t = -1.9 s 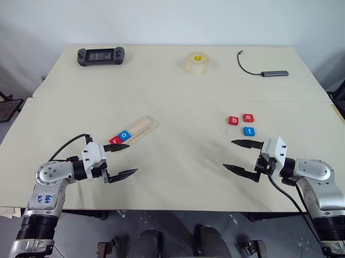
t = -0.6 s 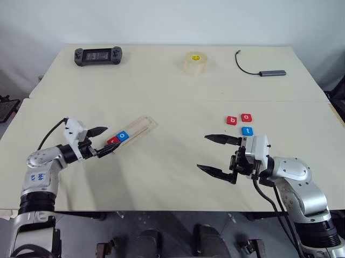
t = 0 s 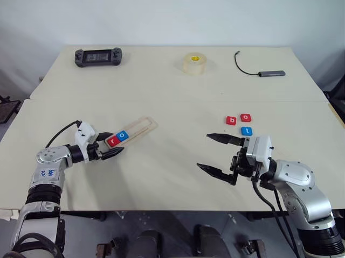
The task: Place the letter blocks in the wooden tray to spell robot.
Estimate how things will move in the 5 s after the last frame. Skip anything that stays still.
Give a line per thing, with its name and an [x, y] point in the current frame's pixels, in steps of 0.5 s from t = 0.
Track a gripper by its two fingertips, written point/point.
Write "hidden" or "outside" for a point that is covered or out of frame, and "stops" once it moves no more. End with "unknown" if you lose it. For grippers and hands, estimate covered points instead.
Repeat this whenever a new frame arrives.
wooden tray: [131, 133] [137, 135] [199, 153] [203, 156] [201, 156] [198, 155] [203, 156] [198, 155] stops
red letter r block: [113, 141] [119, 143] [177, 152] [182, 153] [180, 153] [177, 153] [181, 154] [177, 154] stops
blue letter o block: [122, 136] [128, 138] [188, 152] [192, 153] [191, 153] [188, 153] [192, 154] [188, 154] stops
red letter b block: [231, 120] [233, 121] [236, 122] [238, 123] [235, 122] [232, 121] [238, 123] [232, 121] [234, 121] [238, 128] [241, 134]
red letter o block: [246, 118] [248, 119] [250, 119] [253, 120] [250, 120] [247, 119] [252, 120] [247, 118] hidden hidden [246, 117]
blue letter t block: [246, 131] [249, 132] [251, 133] [253, 134] [251, 133] [247, 132] [253, 134] [248, 132] hidden hidden [247, 131]
left gripper: [114, 134]/[125, 147] [119, 135]/[129, 150] [182, 143]/[183, 163] [186, 144]/[188, 166] [168, 141]/[171, 164] [153, 141]/[157, 165] [150, 136]/[157, 159] [149, 136]/[157, 159] [150, 136]/[158, 160] [154, 136]/[161, 160] [158, 137]/[164, 161]
right gripper: [206, 135]/[196, 163] [208, 133]/[197, 162] [244, 151]/[231, 177] [266, 166]/[249, 189] [281, 151]/[259, 168] [286, 125]/[262, 138] [268, 117]/[249, 123] [249, 115]/[232, 122] [240, 117]/[222, 124] [244, 124]/[229, 131] [247, 131]/[237, 137]

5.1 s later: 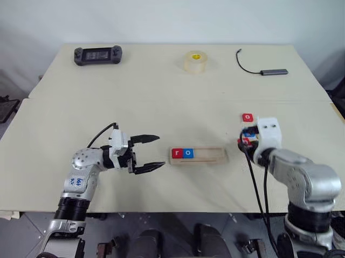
wooden tray: [198, 155] [200, 155] [200, 155] [201, 155] [201, 155] [200, 154] [202, 155] [201, 155] [201, 149] stops
red letter b block: [244, 142] [246, 156] [246, 156] [247, 156] [248, 156] [245, 154] [209, 148] [201, 152] [201, 147] stops
left gripper: [160, 138]/[165, 162] [160, 135]/[164, 161] [158, 138]/[163, 164] [152, 144]/[156, 169] [152, 145]/[156, 170] [152, 146]/[156, 171] [149, 145]/[155, 170] [150, 144]/[156, 169] stops
right gripper: [250, 138]/[238, 145] [258, 146]/[241, 155] [243, 146]/[240, 167] [241, 147]/[241, 166] [245, 147]/[245, 164] [245, 148]/[244, 159] [208, 142]/[208, 154] [201, 146]/[199, 157] [203, 141]/[202, 160] [210, 145]/[209, 153] [200, 149]/[199, 151]

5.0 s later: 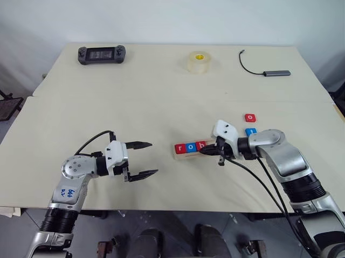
red letter o block: [250, 118] [248, 117] [247, 117] [248, 117] [251, 118] [247, 118] [248, 118] [248, 118] [247, 124] [244, 139] [241, 154]
left gripper: [153, 145]/[158, 170] [151, 144]/[157, 170] [152, 144]/[158, 169] [153, 144]/[159, 170] [155, 141]/[161, 166] [156, 139]/[162, 163] [158, 139]/[164, 164] [159, 139]/[165, 164] [160, 139]/[166, 164] [162, 140]/[167, 165] [164, 141]/[168, 166]
right gripper: [200, 149]/[199, 151] [205, 128]/[204, 130] [200, 135]/[200, 136] [209, 130]/[207, 135] [296, 148]/[271, 160] [304, 129]/[277, 138] [273, 118]/[252, 126] [260, 114]/[244, 120] [254, 120]/[239, 124] [250, 134]/[234, 139] [246, 149]/[229, 153]

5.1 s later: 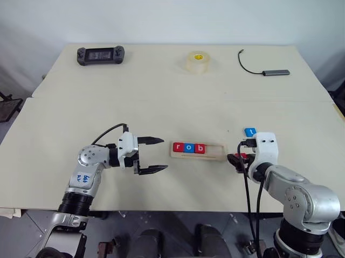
red letter o block: [240, 157] [240, 157] [243, 159] [237, 153] [213, 146] [212, 149] [212, 149] [211, 149] [209, 150] [209, 150] [206, 150]
right gripper: [245, 152]/[227, 156] [241, 148]/[234, 166] [240, 152]/[240, 168] [237, 147]/[237, 159] [213, 141]/[213, 152] [214, 139]/[213, 154] [217, 139]/[216, 152] [218, 147]/[218, 149] [235, 146]/[230, 150] [291, 144]/[269, 158] [279, 136]/[258, 146]

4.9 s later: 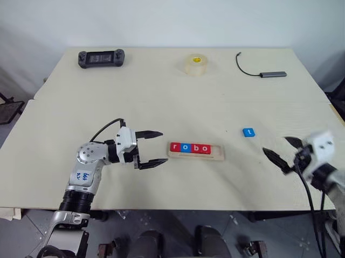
blue letter t block: [249, 132] [251, 133] [253, 134] [247, 152] [246, 155] [246, 156] [246, 156] [241, 154] [230, 153] [219, 152] [219, 151]
left gripper: [163, 134]/[168, 159] [164, 138]/[170, 163] [165, 138]/[171, 163] [170, 139]/[174, 164] [170, 138]/[174, 163] [169, 138]/[173, 164] [170, 137]/[175, 164] [170, 137]/[175, 164] [169, 138]/[174, 164] stops
right gripper: [284, 137]/[263, 148] [260, 130]/[242, 137] [259, 131]/[248, 137] [253, 149]/[242, 155] [258, 146]/[240, 154] [254, 143]/[245, 162] [245, 146]/[243, 163] [241, 148]/[240, 160] [229, 144]/[228, 161] [217, 141]/[217, 162] [220, 146]/[219, 158]

